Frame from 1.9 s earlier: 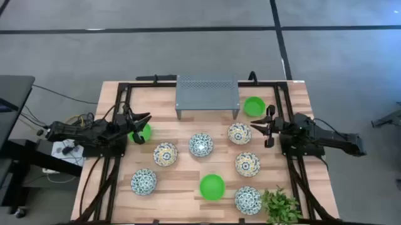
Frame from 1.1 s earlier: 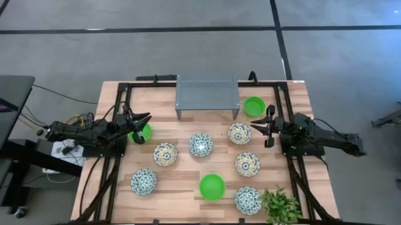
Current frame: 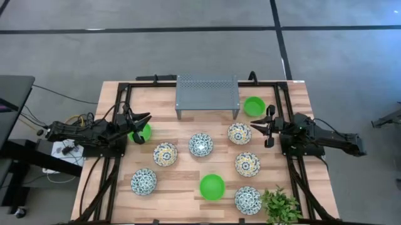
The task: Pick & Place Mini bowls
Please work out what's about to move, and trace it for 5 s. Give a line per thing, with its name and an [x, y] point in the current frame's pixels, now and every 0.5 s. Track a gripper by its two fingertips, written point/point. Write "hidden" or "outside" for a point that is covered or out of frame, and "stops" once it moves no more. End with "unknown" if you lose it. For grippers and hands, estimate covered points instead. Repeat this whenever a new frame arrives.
robot's left gripper: [150, 114]/[151, 116] [150, 114]/[151, 116] [150, 114]/[151, 116] [150, 114]/[151, 116] [150, 114]/[151, 116] [150, 114]/[151, 117] [155, 119]/[156, 122] [164, 116]/[165, 120] [160, 95]/[165, 102] [160, 87]/[165, 94] [160, 87]/[165, 93]
robot's right gripper: [250, 125]/[250, 122] [250, 125]/[250, 122] [250, 125]/[250, 122] [250, 125]/[250, 122] [250, 125]/[250, 122] [253, 122]/[253, 119] [253, 115]/[254, 112] [243, 113]/[245, 107] [250, 119]/[253, 114] [251, 116]/[255, 112] [251, 115]/[253, 112]

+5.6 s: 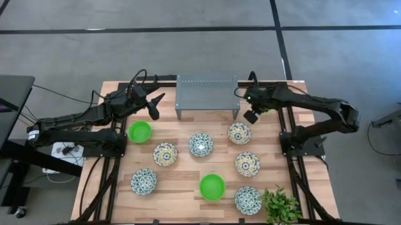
green plastic bowl: [258, 103] [238, 85] hidden hidden hidden [232, 90] stops
yellow patterned bowl: [239, 134] [239, 134] [239, 134] [239, 134] [239, 134] [239, 134] [239, 134] [239, 134] [239, 134] [230, 127] [220, 120]
robot's left gripper: [160, 87]/[165, 93] [160, 87]/[165, 93] [160, 88]/[164, 93] [161, 88]/[164, 93] [162, 91]/[165, 96] [171, 121]/[171, 127] [176, 126]/[175, 134] [182, 125]/[182, 134] stops
robot's right gripper: [255, 107]/[255, 107] [231, 97]/[231, 97] [227, 100]/[227, 99] [225, 100]/[225, 97] [226, 106]/[227, 101] [238, 128]/[239, 123] [233, 144]/[234, 138] [232, 146]/[233, 140] [235, 143]/[237, 137] [237, 145]/[237, 144] [227, 144]/[227, 144]

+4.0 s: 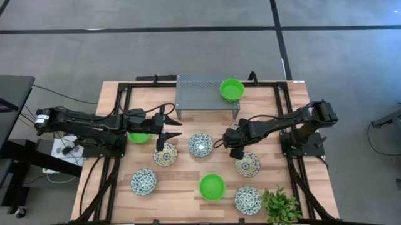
yellow patterned bowl: [239, 134] [230, 127] [220, 120] [212, 111] [211, 94] [208, 90] stops
robot's right gripper: [235, 143]/[237, 137] [237, 145]/[237, 144] [227, 144]/[227, 144] [211, 122]/[211, 121] [211, 104]/[211, 103] [206, 102]/[205, 102] [207, 100]/[207, 99] [208, 100]/[208, 99] [209, 99]/[208, 97] [208, 101]/[208, 98] [212, 106]/[212, 103]

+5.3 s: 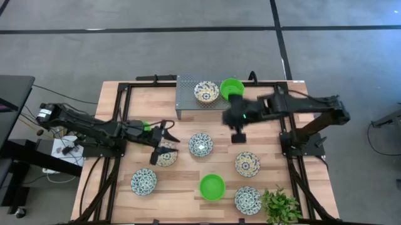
blue patterned bowl: [200, 145] [200, 145] [200, 145] [199, 145] [197, 143] [192, 135] [188, 123] [183, 107] [179, 92] stops
robot's left gripper: [180, 143]/[178, 151] [192, 147]/[191, 156] [197, 151]/[195, 159] [196, 150]/[195, 158] [196, 150]/[194, 156] [195, 150]/[195, 151] [184, 122]/[184, 122] [180, 104]/[180, 104] [182, 102]/[182, 102] [183, 100]/[184, 102] [181, 96]/[182, 100]
robot's right gripper: [222, 125]/[222, 121] [225, 150]/[225, 147] [232, 143]/[232, 140] [233, 134]/[233, 132] [233, 134]/[233, 131] [233, 134]/[233, 131] [233, 134]/[233, 131] [233, 132]/[233, 129] stops

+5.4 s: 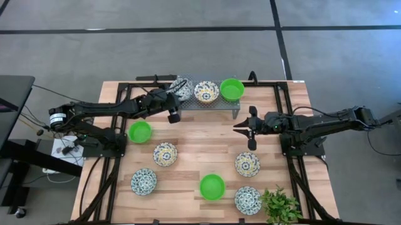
yellow patterned bowl: [165, 154] [165, 154] [165, 154] [165, 154] [165, 154] [165, 154] [165, 154] [166, 154] [167, 153] [174, 144] [182, 133]
robot's left gripper: [182, 97]/[183, 101] [180, 93]/[183, 100] [185, 109]/[186, 118] [178, 141]/[178, 150] [168, 163]/[167, 171] [168, 161]/[168, 169] [166, 159]/[167, 167] [166, 161]/[166, 167] [168, 162]/[168, 163] [175, 154]/[175, 155] [181, 145]/[181, 145]
robot's right gripper: [233, 130]/[233, 127] [233, 130]/[233, 127] [233, 130]/[233, 127] [230, 135]/[230, 132] [222, 137]/[222, 135] [213, 142]/[213, 139] [210, 146]/[210, 137] [211, 146]/[211, 137] [211, 146]/[211, 137] [212, 147]/[212, 139] [213, 152]/[212, 144]

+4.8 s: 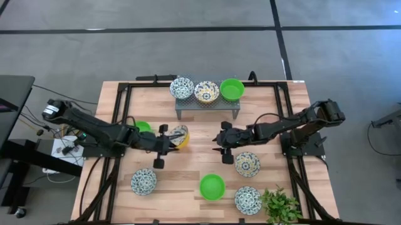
yellow patterned bowl: [179, 137] [187, 127] [200, 97] [201, 94] [201, 91] [202, 88] stops
robot's left gripper: [179, 148]/[179, 149] [187, 137]/[187, 138] [202, 109]/[202, 110] [207, 100]/[207, 101] [206, 99]/[206, 100] stops

